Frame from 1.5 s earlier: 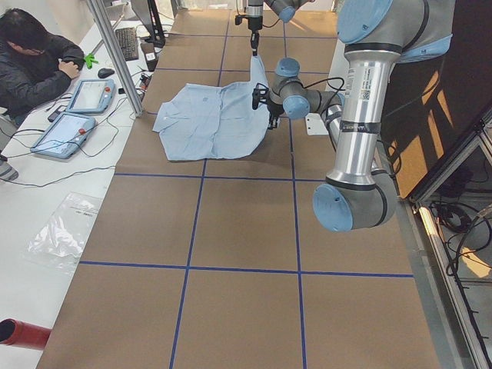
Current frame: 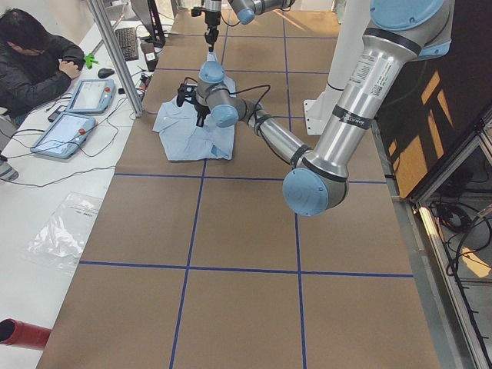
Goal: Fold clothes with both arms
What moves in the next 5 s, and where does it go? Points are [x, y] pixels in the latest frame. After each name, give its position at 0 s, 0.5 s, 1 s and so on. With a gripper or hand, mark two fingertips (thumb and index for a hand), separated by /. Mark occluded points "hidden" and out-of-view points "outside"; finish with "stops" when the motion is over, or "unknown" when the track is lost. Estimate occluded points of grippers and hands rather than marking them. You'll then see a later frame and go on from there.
robot's left gripper: [200, 124]/[200, 124] [187, 132]/[187, 132] [182, 139]/[182, 138] [177, 142]/[177, 142] [176, 146]/[176, 146] [176, 149]/[176, 149] [176, 150]/[176, 148] [171, 154]/[175, 140] [172, 153]/[176, 135] stops
robot's right gripper: [211, 52]/[211, 52] [198, 57]/[198, 57] [193, 63]/[193, 63] [190, 67]/[190, 67] [189, 69]/[189, 69] [189, 70]/[189, 70] [188, 71]/[188, 71] [185, 74]/[190, 70] [205, 80]/[210, 74] [220, 85]/[224, 79] [222, 87]/[224, 84]

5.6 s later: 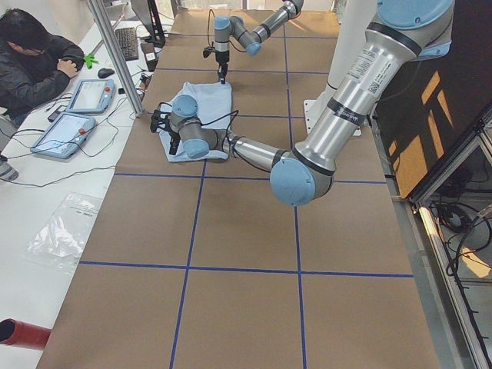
light blue shirt: [198, 122] [210, 114] [223, 105] [243, 98] [257, 95] stops
person's hand: [71, 62]/[77, 67] [72, 63]/[77, 68] [72, 64]/[77, 69] [72, 64]/[78, 69] [62, 59]/[65, 63] [38, 49]/[38, 51] [15, 40]/[10, 38] [16, 41]/[9, 37] [19, 44]/[11, 40] [17, 47]/[9, 44] [14, 50]/[7, 47]
robot's left gripper: [173, 152]/[177, 134] [173, 151]/[177, 134] [176, 153]/[180, 135] [178, 151]/[181, 133] [179, 148]/[183, 130] [206, 138]/[206, 120] [231, 132]/[229, 116] [239, 132]/[237, 119] stops
robot's right gripper: [224, 84]/[224, 84] [235, 76]/[235, 76] [258, 63]/[258, 63] [295, 68]/[295, 68] [311, 70]/[310, 70] [276, 56]/[274, 57] [255, 45]/[254, 47] stops

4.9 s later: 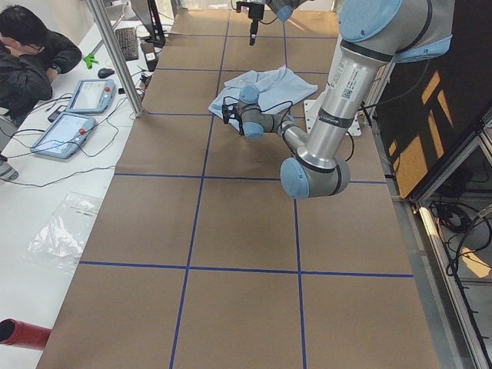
robot's left gripper: [241, 133]/[240, 121] [241, 133]/[240, 121] [241, 125]/[241, 124] [243, 120]/[243, 120] [241, 129]/[240, 120] [241, 134]/[238, 119] [241, 135]/[238, 121] [242, 135]/[240, 122] [242, 134]/[240, 123] [243, 133]/[241, 124] [242, 130]/[242, 128]

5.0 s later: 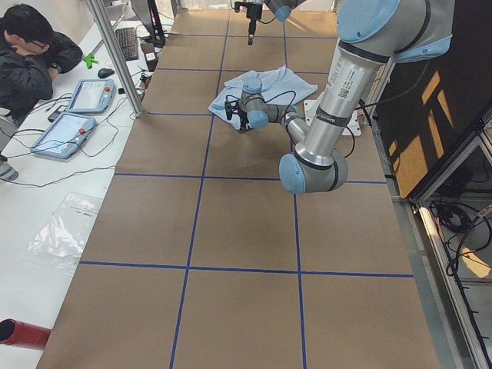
light blue shirt: [260, 95] [259, 97] [251, 103] [243, 106] [234, 108] [228, 110] stops
robot's left gripper: [242, 130]/[242, 128] [238, 130]/[238, 129] [213, 130]/[213, 129] [187, 124]/[187, 124] [179, 119]/[179, 119] [172, 124]/[173, 114] [182, 128]/[183, 112] [197, 130]/[199, 113] [204, 136]/[207, 118] [207, 139]/[209, 122] [207, 141]/[209, 124]
robot's right gripper: [250, 44]/[250, 46] [250, 44]/[249, 45] [249, 43]/[248, 44] [248, 42]/[248, 44] [247, 42]/[247, 44] [246, 44]/[247, 45] [248, 48]/[248, 49] [251, 60]/[250, 58] [259, 80]/[256, 73] [268, 96]/[263, 86] [270, 103]/[264, 92]

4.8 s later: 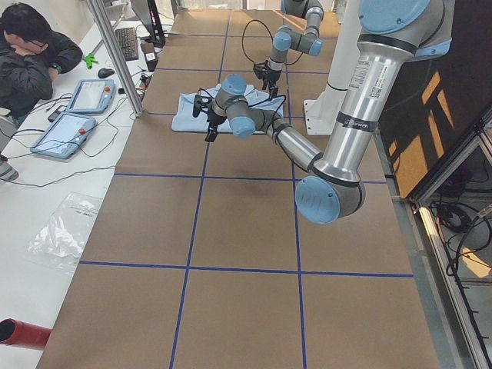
person's hand: [18, 49]/[12, 45] [26, 46]/[26, 43] [33, 42]/[39, 40] [32, 38]/[36, 32] [31, 35]/[34, 26] [31, 36]/[33, 30] [30, 37]/[33, 33] [30, 37]/[34, 33] [29, 39]/[33, 35] [23, 42]/[29, 40] [17, 46]/[25, 44]
robot's left gripper: [207, 141]/[209, 123] [208, 141]/[210, 124] [209, 141]/[210, 124] [212, 139]/[213, 122] [217, 135]/[218, 118] [217, 134]/[218, 117] [218, 134]/[219, 117] [235, 133]/[234, 116] [260, 132]/[257, 116] [272, 135]/[268, 120] [277, 135]/[274, 123]
robot's right gripper: [269, 101]/[264, 91] [270, 104]/[264, 93] [270, 105]/[264, 94] [266, 101]/[260, 90] [265, 91]/[259, 81] [266, 82]/[261, 71] [258, 83]/[253, 73] [259, 81]/[254, 72] [263, 80]/[260, 72] stops

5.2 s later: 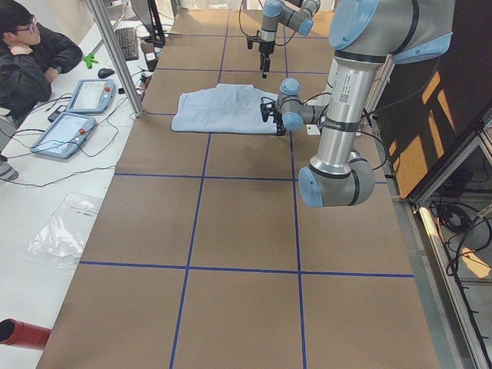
person's hand: [15, 47]/[24, 45] [13, 48]/[15, 48] [10, 48]/[6, 50] [9, 49]/[2, 51] stops
robot's left gripper: [278, 135]/[275, 124] [280, 135]/[277, 124] [280, 134]/[278, 124] [282, 134]/[280, 125] [282, 130]/[281, 127] [281, 121]/[281, 121] stops
robot's right gripper: [264, 78]/[262, 71] [264, 77]/[262, 70] [263, 76]/[261, 69] [263, 75]/[261, 68] [263, 75]/[261, 68] [263, 76]/[263, 69] [270, 87]/[273, 79] [276, 97]/[283, 90] [277, 103]/[284, 95] stops

